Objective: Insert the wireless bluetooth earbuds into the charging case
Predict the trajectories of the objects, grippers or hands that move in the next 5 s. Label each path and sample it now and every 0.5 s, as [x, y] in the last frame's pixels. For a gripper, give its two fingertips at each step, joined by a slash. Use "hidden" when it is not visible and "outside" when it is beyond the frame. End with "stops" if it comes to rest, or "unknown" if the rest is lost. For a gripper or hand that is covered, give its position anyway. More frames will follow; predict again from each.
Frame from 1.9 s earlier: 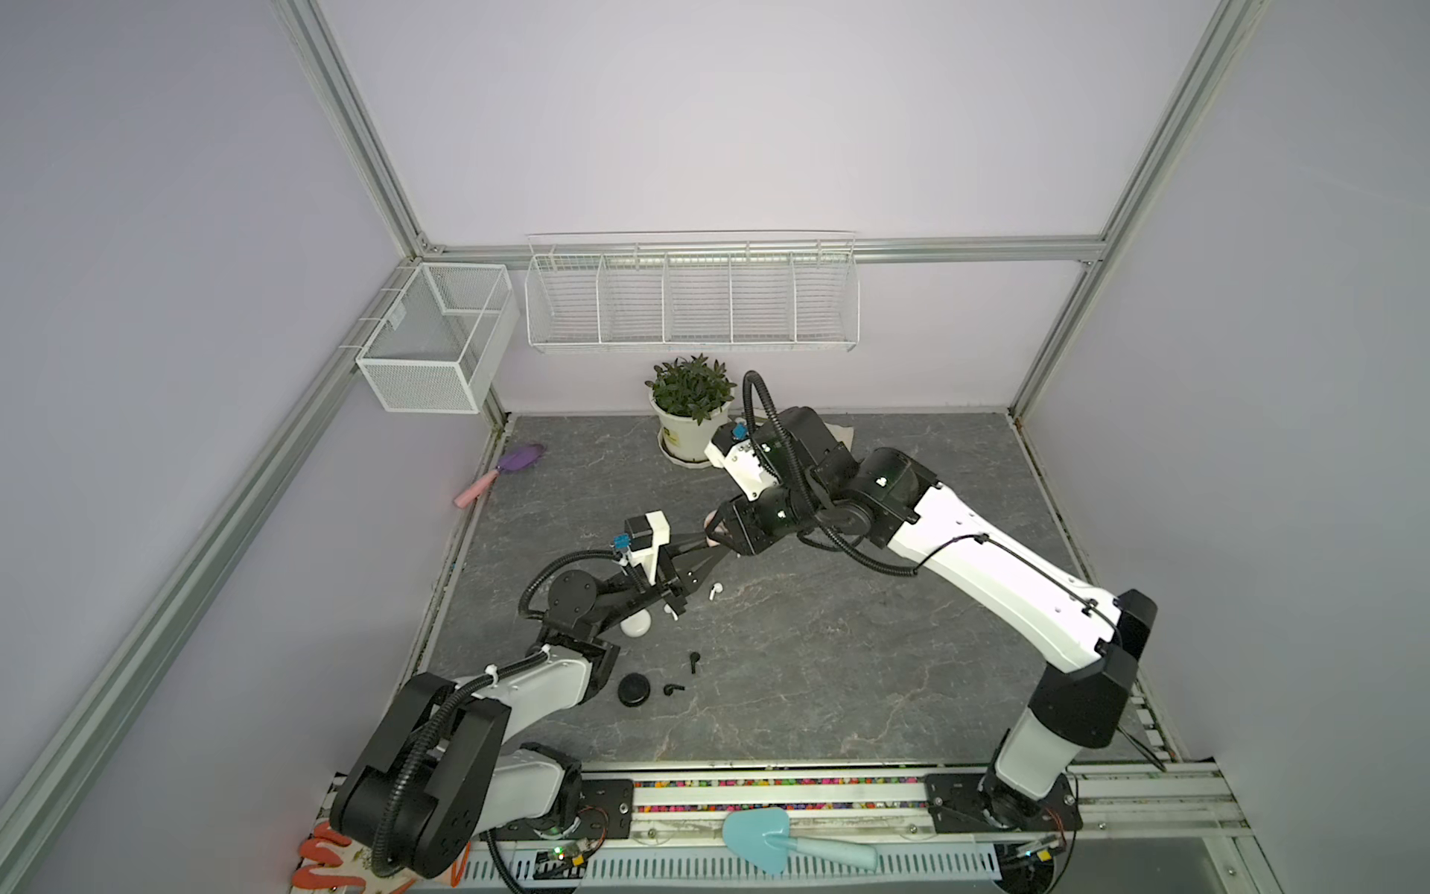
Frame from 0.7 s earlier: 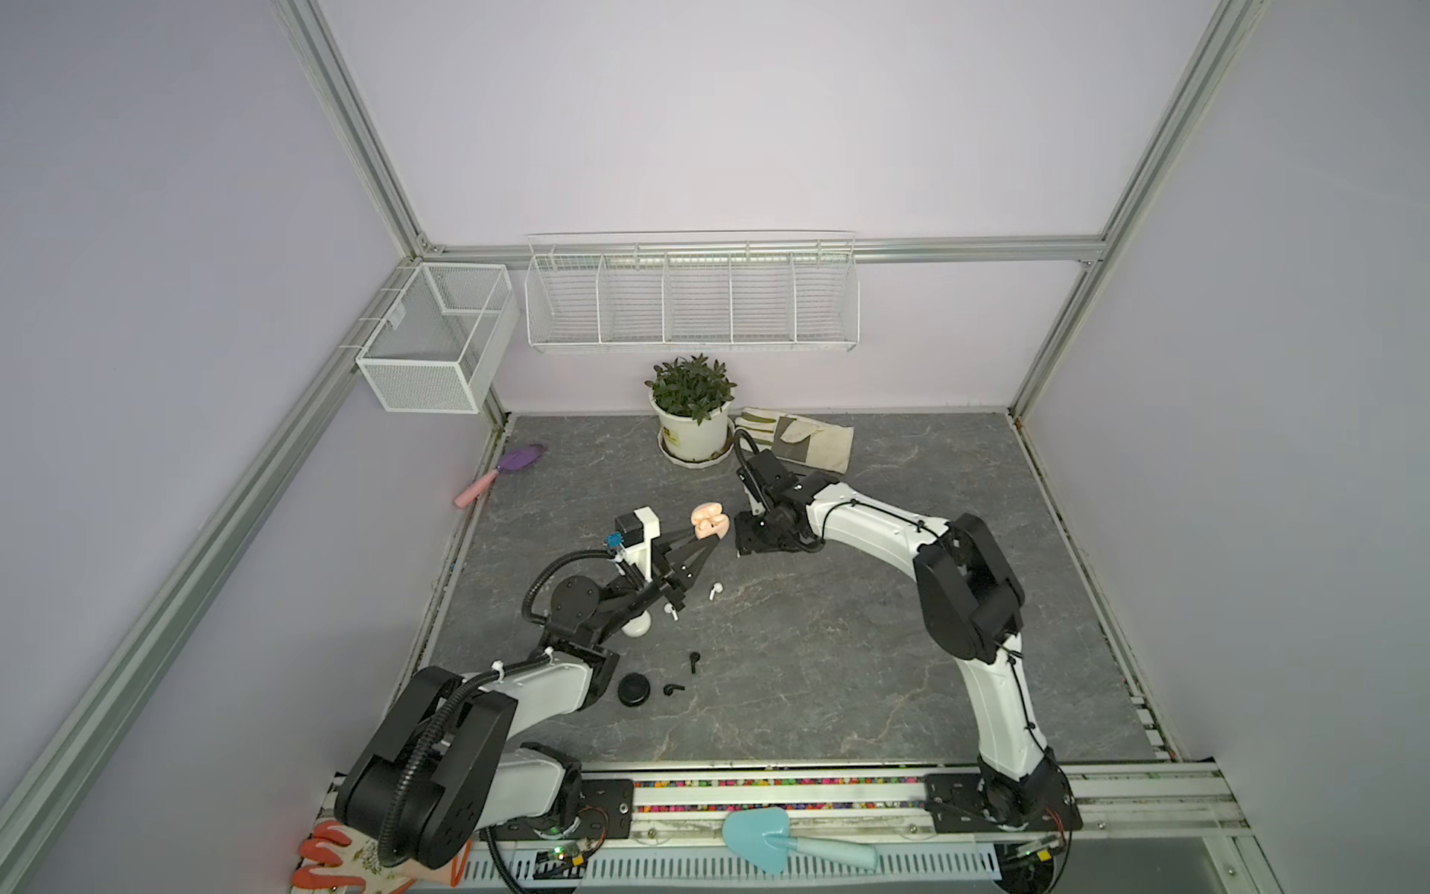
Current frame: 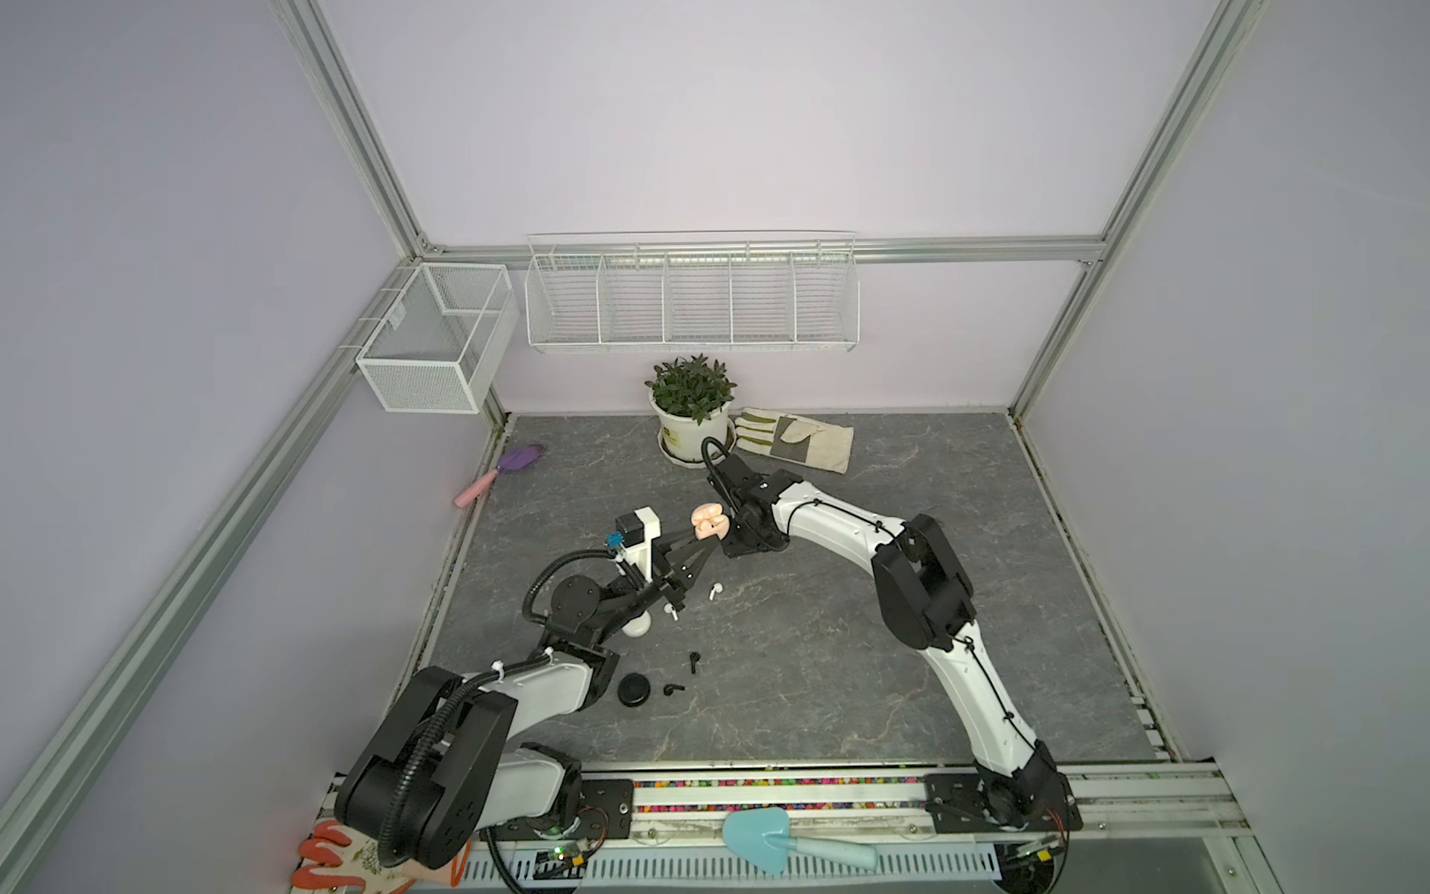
right gripper: [728, 543]/[735, 557] [728, 545]/[735, 557] [728, 546]/[734, 556] [728, 548]/[733, 554] [729, 548]/[733, 555] [731, 548]/[736, 554] [744, 528]/[751, 532] [758, 509]/[765, 513] [745, 511]/[751, 517] [726, 504]/[730, 513] [715, 503]/[722, 512]

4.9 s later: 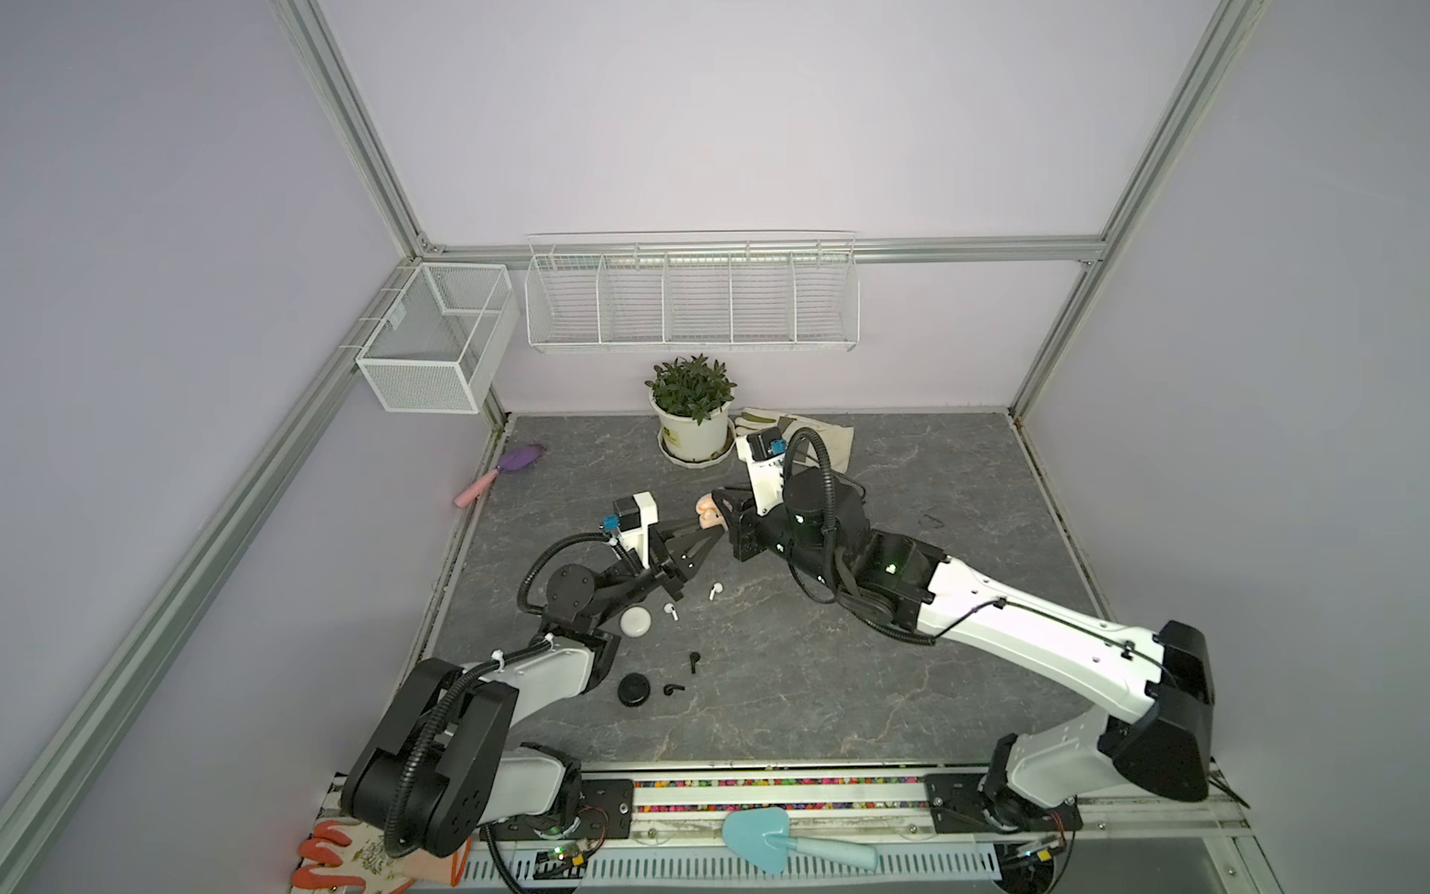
pink charging case: [713, 512] [711, 512] [711, 512] [711, 514] [711, 514] [711, 514] [716, 519] [732, 532] stops
pink earbud: [708, 519] [707, 519] [706, 519] [706, 521] [706, 521] [706, 521] [712, 525] [728, 537] stops
pink earbud: [717, 512] [717, 513] [717, 514] [715, 516] [715, 518] [715, 519] [721, 523] [740, 537] stops
left gripper: [704, 521]/[724, 530] [702, 521]/[722, 530] [702, 521]/[722, 530] [702, 523]/[722, 532] [702, 523]/[722, 532] [702, 523]/[722, 532] [706, 527]/[726, 536] [720, 538]/[738, 550] stops
right gripper: [715, 503]/[722, 512] [715, 503]/[722, 513] [715, 503]/[722, 514] [715, 505]/[722, 516] [711, 505]/[720, 518] [711, 505]/[719, 517] [715, 503]/[721, 512] [727, 518]/[734, 526] [740, 518]/[746, 524] stops

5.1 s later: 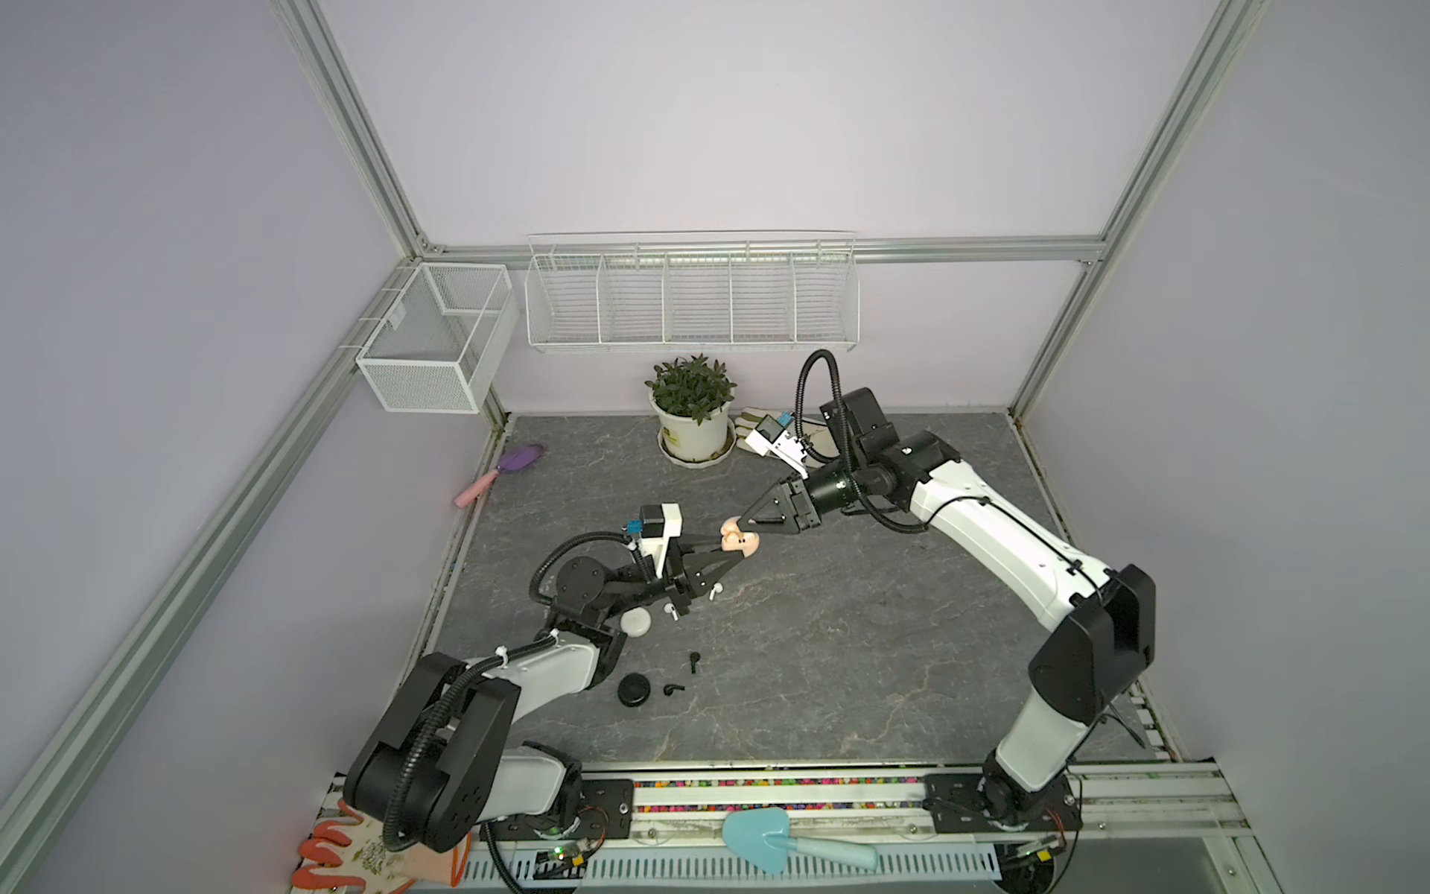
pink charging case: [740, 536] [742, 534] [745, 533] [747, 537] [748, 541] [748, 543] [744, 543] [735, 530] [716, 498] [713, 513] [717, 516]
left gripper: [726, 541]/[744, 554] [729, 536]/[745, 549] [732, 533]/[748, 547] [734, 537]/[750, 551] [735, 541]/[751, 554] [735, 543]/[750, 557] [730, 547]/[746, 558] [722, 534]/[740, 543] [706, 500]/[723, 508] [705, 505]/[718, 521] [708, 507]/[722, 525]
right gripper: [740, 519]/[751, 525] [753, 511]/[759, 531] [770, 513]/[770, 543] [762, 522]/[768, 545] [751, 525]/[762, 543] [748, 527]/[757, 543] [744, 527]/[753, 542] [745, 519]/[747, 536] stops

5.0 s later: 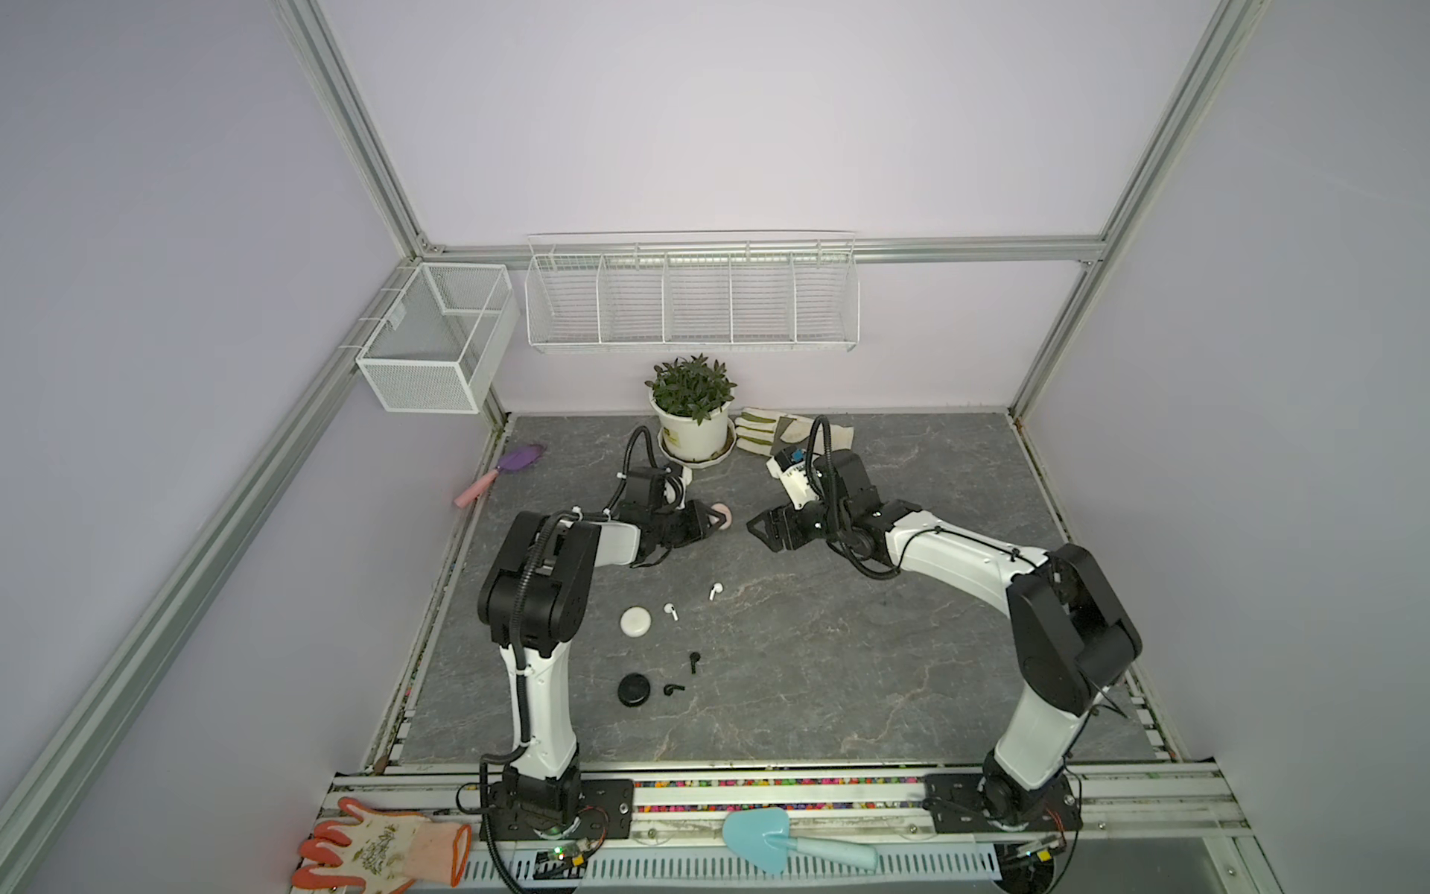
left gripper: [708, 507]/[722, 525] [708, 510]/[722, 527] [708, 510]/[722, 527] [706, 507]/[717, 532] [708, 498]/[722, 521] [670, 504]/[683, 525] [632, 510]/[645, 528] [608, 531]/[621, 551] stops
right gripper: [755, 516]/[746, 527] [751, 507]/[742, 519] [753, 507]/[744, 521] [753, 503]/[744, 516] [755, 510]/[744, 523] [717, 557]/[705, 575] [679, 604]/[665, 626] [647, 621]/[641, 648] [635, 614]/[632, 641] stops

